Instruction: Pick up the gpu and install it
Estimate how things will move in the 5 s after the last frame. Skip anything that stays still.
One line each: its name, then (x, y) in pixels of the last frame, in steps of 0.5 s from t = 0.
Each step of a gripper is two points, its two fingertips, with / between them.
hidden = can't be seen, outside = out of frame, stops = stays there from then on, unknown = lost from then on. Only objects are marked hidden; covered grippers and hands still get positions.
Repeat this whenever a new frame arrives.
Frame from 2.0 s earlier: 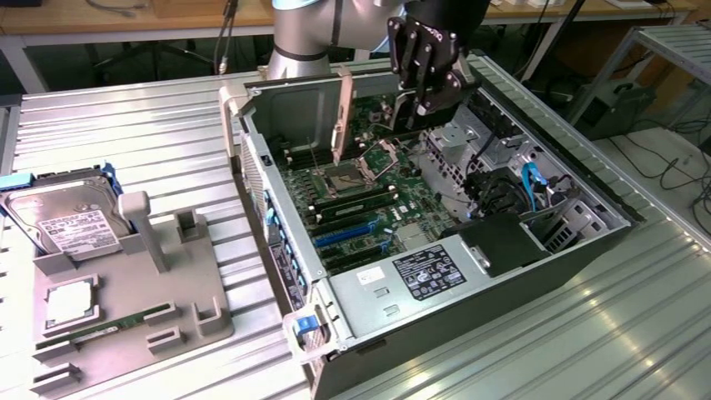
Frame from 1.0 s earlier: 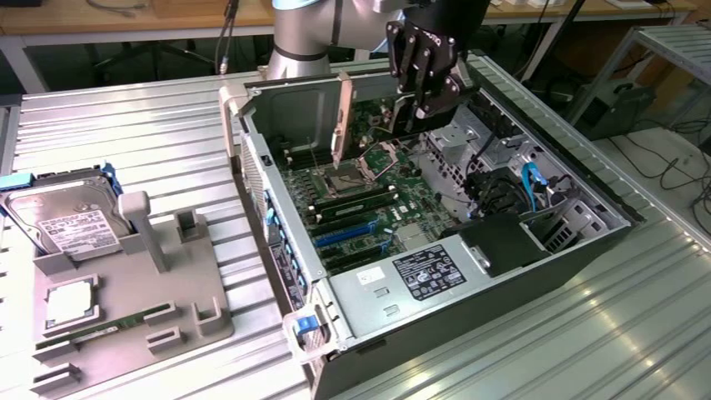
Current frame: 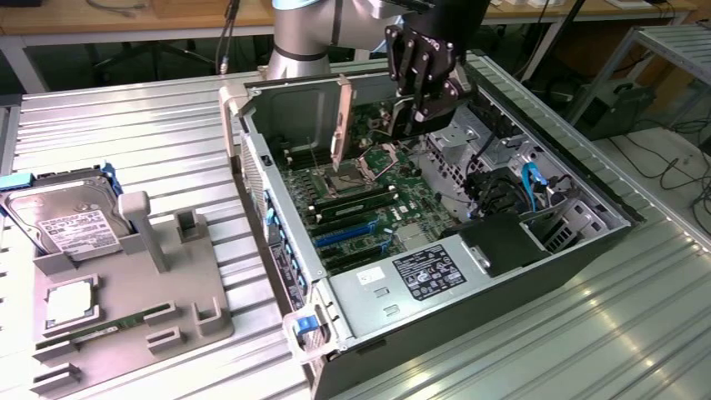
graphics card with metal bracket: (398, 123) (392, 134) (387, 148) (383, 158) (382, 161) stops
gripper: (404, 121)/(412, 131) (401, 130)/(409, 140) (396, 145)/(403, 154) (392, 156)/(399, 166) (391, 159)/(398, 169) stops

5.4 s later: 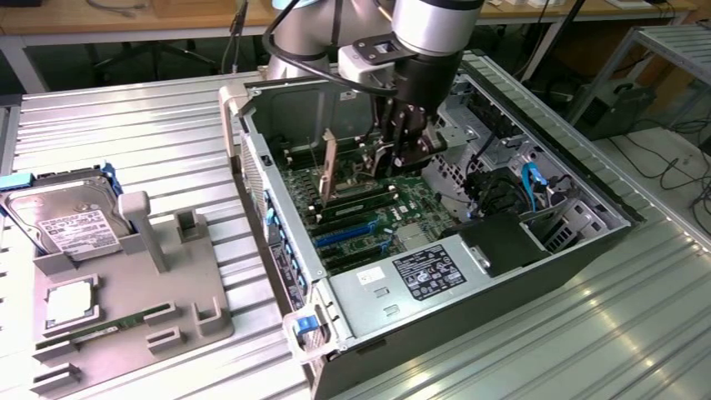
graphics card with metal bracket: (378, 166) (376, 168) (374, 172) (372, 176) (371, 177) (370, 179) (369, 181) (368, 183) stops
gripper: (386, 163)/(393, 173) (386, 166)/(392, 175) (384, 171)/(391, 180) (382, 175)/(389, 184) (382, 177)/(388, 186) (380, 179)/(387, 188) (379, 180)/(386, 189) (377, 181)/(383, 190) (375, 183)/(382, 192) stops

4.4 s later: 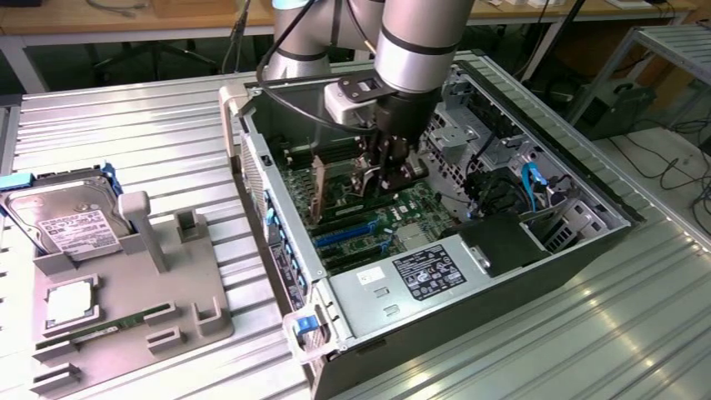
graphics card with metal bracket: (366, 186) (365, 186) (364, 187) (363, 188) (361, 190) (360, 192) (358, 195) (357, 198) (356, 200) stops
gripper: (375, 184)/(381, 193) (374, 185)/(380, 195) (374, 187)/(379, 196) (373, 188)/(379, 198) (371, 190)/(377, 199) (370, 192)/(375, 201) (368, 194)/(374, 204) (367, 198)/(372, 207) (366, 200)/(371, 209) stops

